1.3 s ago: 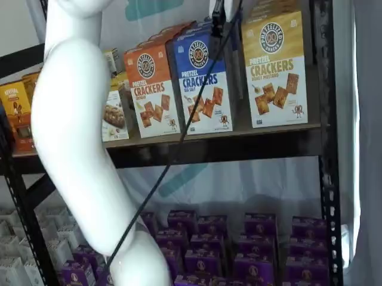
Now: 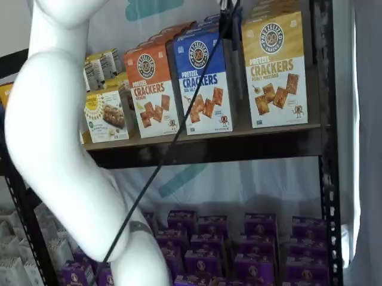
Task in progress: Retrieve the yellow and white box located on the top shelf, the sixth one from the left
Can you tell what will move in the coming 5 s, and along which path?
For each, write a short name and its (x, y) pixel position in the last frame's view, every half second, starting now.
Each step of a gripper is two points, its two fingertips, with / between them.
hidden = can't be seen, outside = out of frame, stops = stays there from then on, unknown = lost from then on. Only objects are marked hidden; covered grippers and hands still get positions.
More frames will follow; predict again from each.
yellow and white pretzel crackers box: (275, 70) (275, 70) (275, 70) (275, 70) (275, 70) (275, 71) (275, 71) (274, 72) (273, 72) (271, 70) (267, 70)
gripper: (225, 36)/(233, 6) (247, 34)/(250, 4) (255, 33)/(257, 7) (264, 37)/(264, 13) (268, 41)/(268, 21) (268, 42)/(269, 26) (268, 43)/(269, 29) (266, 45)/(267, 32) (266, 46)/(267, 34) (263, 42)/(264, 31) (258, 44)/(259, 32)

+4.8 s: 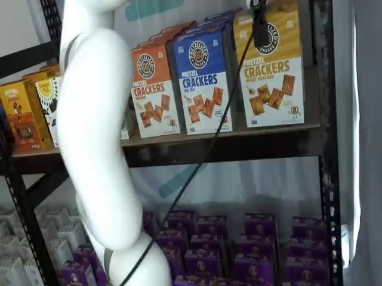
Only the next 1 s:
yellow and white pretzel crackers box: (270, 68) (260, 78) (248, 90)
gripper: (261, 42)/(262, 30) (252, 50)/(254, 37) (237, 62)/(240, 49)

